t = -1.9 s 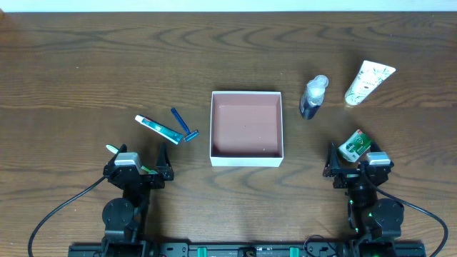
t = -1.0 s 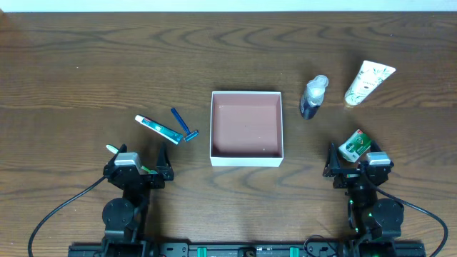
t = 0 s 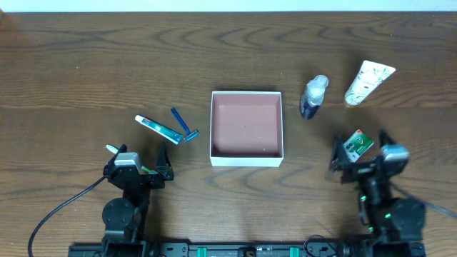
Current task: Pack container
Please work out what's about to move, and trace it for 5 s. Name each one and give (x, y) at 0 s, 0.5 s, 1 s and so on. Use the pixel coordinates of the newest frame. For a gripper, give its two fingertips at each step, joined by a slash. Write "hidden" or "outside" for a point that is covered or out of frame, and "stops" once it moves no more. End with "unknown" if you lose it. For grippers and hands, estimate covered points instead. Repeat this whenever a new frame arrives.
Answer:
white cream tube: (368, 83) (368, 83) (368, 83) (368, 83) (368, 83) (364, 90) (367, 90) (349, 55) (262, 70) (236, 99) (230, 99)
robot's right gripper: (336, 135)/(377, 131) (363, 55)/(407, 60) (373, 50)/(405, 74) (380, 50)/(398, 82) (376, 62)/(386, 79) (375, 77)/(381, 85) (377, 81)/(378, 81) (388, 30)/(388, 30) (267, 67)/(267, 67) (236, 91)/(236, 91) (230, 95)/(230, 95)

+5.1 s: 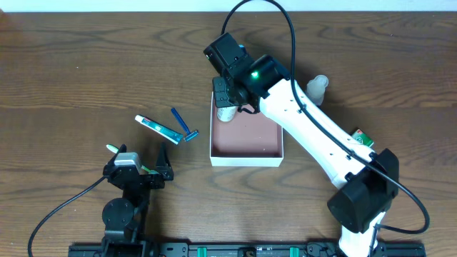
clear pump bottle with blue liquid: (313, 97) (313, 97) (313, 97) (313, 97) (314, 97) (314, 98) (314, 98) (312, 98) (310, 99) (300, 98) (278, 94)
robot's right gripper: (230, 93)/(230, 93) (217, 91)/(234, 91) (204, 87)/(238, 86) (291, 43)/(332, 53) (302, 71)/(336, 82) (307, 86)/(331, 94) (316, 85)/(326, 88) (321, 81)/(332, 82) (320, 86)/(331, 85) (308, 89)/(319, 89) (271, 100)/(282, 95)

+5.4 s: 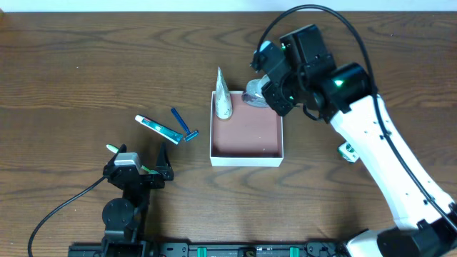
clear pump bottle with blue liquid: (261, 91) (254, 93) (248, 96) stops
robot's right gripper: (265, 93)/(273, 85) (251, 101)/(258, 92) (247, 100)/(253, 91) (246, 98)/(252, 88) (241, 102)/(256, 80) (252, 89)/(278, 73) (296, 108)/(326, 106) (320, 129)/(348, 138) (344, 151)/(366, 169) (348, 139)/(368, 157) (352, 140)/(365, 149)

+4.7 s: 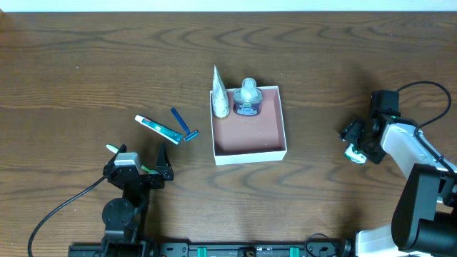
green and white soap pack: (360, 147) (356, 146) (337, 112) (310, 102) (289, 108) (269, 114) (263, 123) (260, 127) stops
robot's right gripper: (348, 136)/(369, 152) (351, 140)/(364, 149) (330, 111)/(342, 117) (284, 95)/(296, 95) (268, 97)/(280, 97) (265, 95)/(283, 95) (265, 101)/(281, 101) (266, 126)/(283, 125) (280, 136)/(300, 135) (278, 143)/(299, 140) (282, 149)/(303, 146)

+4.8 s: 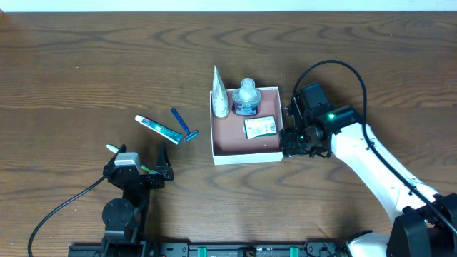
robot's left gripper: (126, 144)/(163, 144) (126, 144)/(163, 144) (126, 144)/(163, 144) (126, 144)/(163, 144) (126, 144)/(163, 144) (120, 151)/(158, 148) (131, 125)/(170, 122) (126, 150)/(155, 130) (127, 165)/(146, 139) (134, 178)/(146, 153) (125, 176)/(135, 157)
robot's right gripper: (282, 148)/(303, 146) (283, 149)/(304, 147) (282, 150)/(305, 147) (288, 97)/(325, 96) (388, 83)/(423, 105) (399, 86)/(433, 109) stops

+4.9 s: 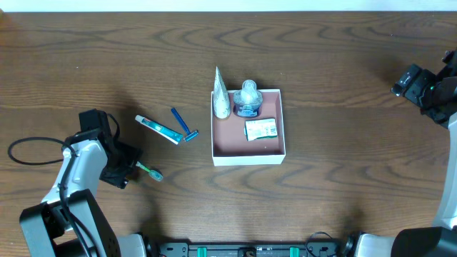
green and white toothbrush: (135, 162) (131, 166) (166, 153) (202, 141) (227, 134) (236, 138) (246, 142) stops
robot's left gripper: (126, 176)/(136, 157) (126, 168)/(132, 160) (140, 157)/(141, 156) (186, 114)/(187, 115) (244, 147)/(244, 149) (250, 125)/(251, 148) (238, 105)/(254, 138) (123, 115)/(168, 116) (145, 113)/(178, 96) (141, 132)/(160, 104) (140, 143)/(158, 116)

